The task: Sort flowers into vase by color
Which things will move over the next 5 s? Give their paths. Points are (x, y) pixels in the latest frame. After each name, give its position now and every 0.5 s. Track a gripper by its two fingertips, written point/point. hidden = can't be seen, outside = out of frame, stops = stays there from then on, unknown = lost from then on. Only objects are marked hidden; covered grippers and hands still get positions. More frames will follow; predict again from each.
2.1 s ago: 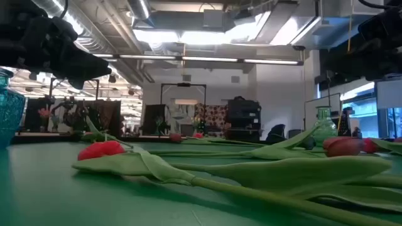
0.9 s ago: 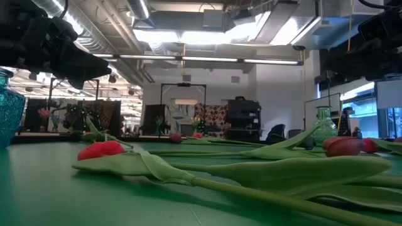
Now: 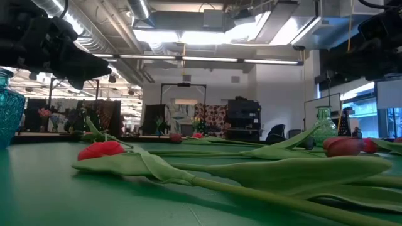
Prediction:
robot's left gripper: (111, 72)/(108, 65) (111, 72)/(108, 66) (111, 72)/(108, 66) (111, 72)/(108, 65) (105, 15)/(97, 2) (114, 13)/outside (126, 106)/(133, 101) (100, 134)/(109, 133) (103, 143)/(113, 141) (98, 144)/(109, 141) (98, 149)/(105, 147)
robot's right gripper: (324, 66)/(323, 67) (323, 56)/(322, 56) (331, 48)/(330, 49) (326, 36)/(325, 37) (297, 37)/(296, 38) (270, 49)/(270, 50) (268, 43)/(268, 60) (294, 26)/(292, 51) (306, 31)/(304, 55) (304, 43)/(304, 65) (304, 47)/(304, 70)

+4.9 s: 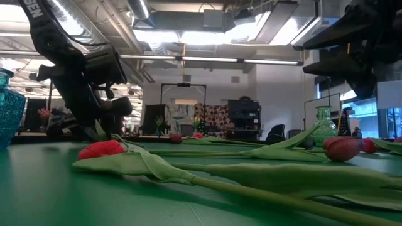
black tulip with green leaves: (104, 139) (106, 137) (109, 123) (103, 132) (98, 140) (98, 140) (98, 140) (97, 141) (97, 140) (98, 140) (102, 113)
black tulip with green leaves: hidden hidden (142, 138) (148, 140) (153, 141) stops
red tulip with green leaves: (93, 136) (104, 136) (113, 136) (99, 140) (88, 143) stops
robot's left gripper: (98, 149)/(107, 146) (93, 143)/(93, 143) (95, 109)/(95, 109) (102, 81)/(102, 81) (99, 82)/(99, 81) (75, 118)/(83, 119) (85, 134)/(97, 132) (77, 144)/(90, 141) (81, 140)/(92, 137) (85, 139)/(95, 136) (125, 115)/(125, 115)
robot's right gripper: (304, 47)/(304, 70) (306, 47)/(305, 70) (304, 47)/(305, 70) (307, 46)/(306, 70) (308, 46)/(307, 70) (309, 47)/(307, 70) (310, 46)/(308, 70) (311, 47)/(308, 70) (313, 49)/(309, 73) (313, 50)/(309, 73) (312, 45)/(309, 69)

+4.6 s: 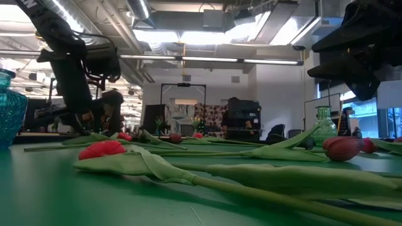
black tulip with green leaves: (98, 140) (103, 106) (108, 71) (113, 37) (117, 108) (114, 147) (114, 147) (117, 105) hidden hidden (65, 1)
robot's left gripper: (89, 138)/(97, 136) (133, 102)/(133, 101) (136, 22)/(136, 22) (142, 9)/(142, 9) (168, 91)/(168, 91) (164, 129)/(171, 127) (163, 152)/(170, 152) (169, 133)/(169, 133) outside outside outside
robot's right gripper: (313, 50)/(309, 73) (312, 44)/(308, 69) (303, 40)/(303, 63) (238, 12)/(242, 32) (222, 30)/(226, 48) (222, 33)/(227, 51) (223, 37)/(228, 54) (224, 36)/(228, 54) (223, 29)/(227, 49) stops

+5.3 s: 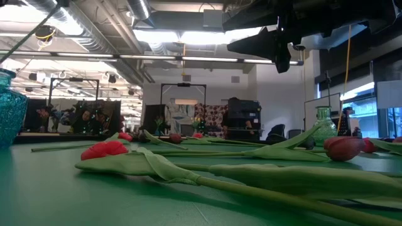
black tulip with green leaves: (63, 3) (57, 7) (51, 12) (45, 15) (43, 22) (42, 27) (39, 26) (37, 27) (37, 27) (36, 27) (33, 27)
robot's right gripper: (223, 29)/(228, 49) (224, 33)/(229, 52) (225, 37)/(230, 55) stops

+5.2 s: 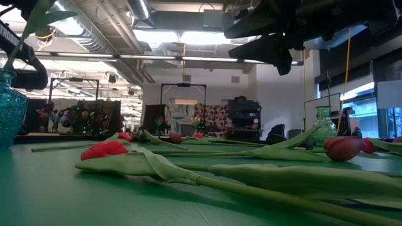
black tulip with green leaves: (32, 27) (35, 28) (39, 26) (41, 25) (41, 25) (36, 26) (30, 26) (29, 24) (29, 28) stops
robot's left gripper: outside outside outside outside outside outside (83, 3)/outside outside (85, 8)/outside (96, 21)/(87, 9) (98, 21)/(90, 9)

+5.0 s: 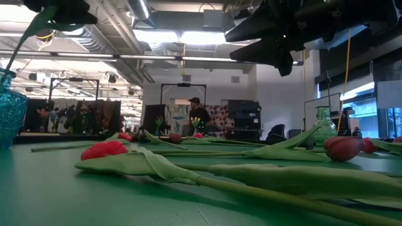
black tulip with green leaves: (31, 30) (30, 28) (30, 27) (28, 25) (26, 24) (26, 24) (26, 24) (26, 24) (23, 23) (20, 22) (20, 22)
black tulip with green leaves: (153, 141) (153, 141) (153, 141) (153, 141) (153, 141) (153, 141) (153, 141) (153, 141) (142, 126) (129, 109) hidden
red tulip with green leaves: (92, 143) (92, 143) (92, 143) (92, 143) (92, 143) (92, 143) (92, 143) (92, 143) (55, 142) (11, 141) (11, 141)
robot's left gripper: (98, 21)/(90, 9) (98, 19)/(91, 7) (100, 18)/outside outside outside outside outside outside outside outside outside
robot's right gripper: (225, 41)/(230, 58) (226, 41)/(230, 58) (226, 41)/(230, 58) (226, 41)/(230, 58) (201, 41)/(210, 52) (157, 96)/(169, 101) (147, 125)/(159, 127) (160, 146)/(173, 145) (162, 150)/(163, 150) (153, 99)/(153, 99) (160, 22)/(161, 22)

